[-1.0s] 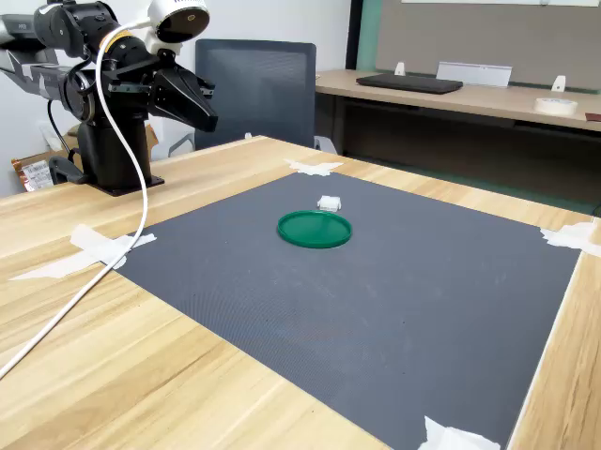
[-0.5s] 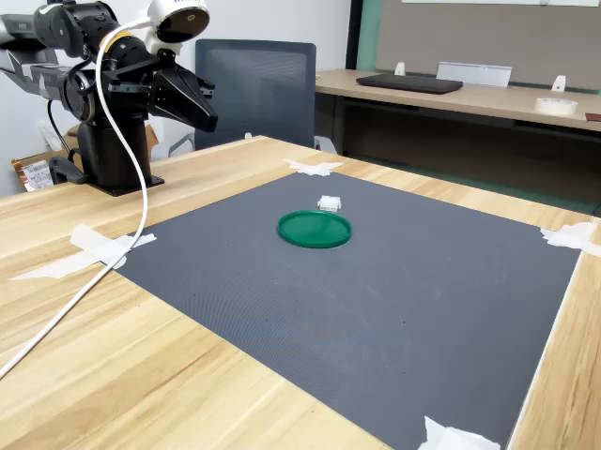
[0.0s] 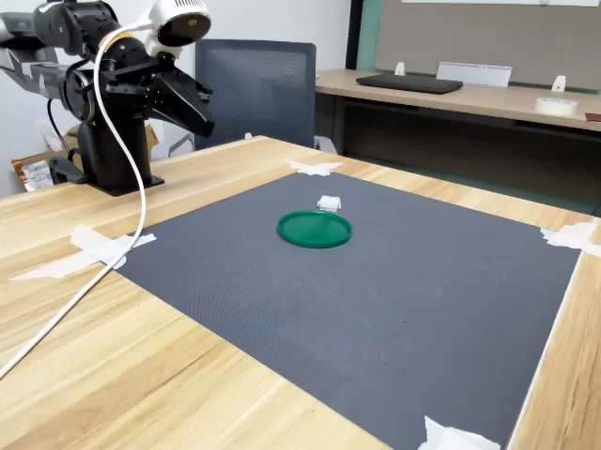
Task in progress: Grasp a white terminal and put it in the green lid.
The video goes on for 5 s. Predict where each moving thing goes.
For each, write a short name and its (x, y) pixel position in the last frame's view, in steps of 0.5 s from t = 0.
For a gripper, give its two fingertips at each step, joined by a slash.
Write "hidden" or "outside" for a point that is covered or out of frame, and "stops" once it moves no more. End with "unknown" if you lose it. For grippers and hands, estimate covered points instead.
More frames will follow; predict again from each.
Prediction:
black gripper: (210, 128)/(207, 131) (228, 114)/(225, 117) (246, 99)/(243, 102) (266, 110)/(269, 112) (302, 107)/(323, 106) (292, 147)/(320, 153) (297, 168)/(329, 176) (305, 186)/(337, 195) (309, 196)/(339, 205) (313, 199)/(340, 206) (317, 201)/(340, 207)

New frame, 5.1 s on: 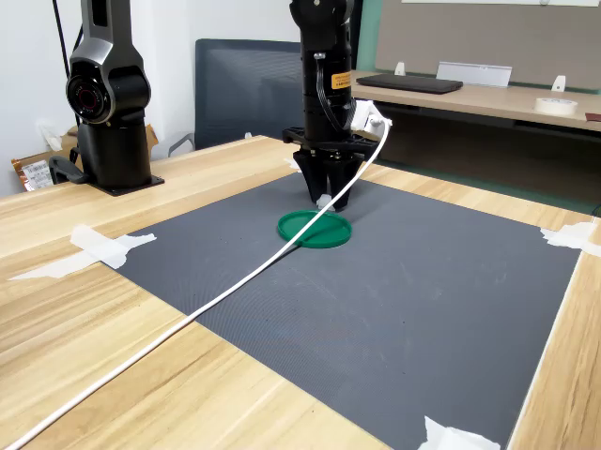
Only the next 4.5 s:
white terminal: (327, 202) (318, 194) (310, 186) (301, 178) (308, 199) (314, 210) (326, 223) stops
black gripper: (317, 202)/(340, 207) (310, 192)/(331, 199) (302, 182)/(321, 190) (295, 172)/(312, 182) (301, 191)/(319, 203) (306, 199)/(325, 210) (323, 163)/(342, 174) (374, 11)/(381, 17) outside (210, 28)/(204, 32)

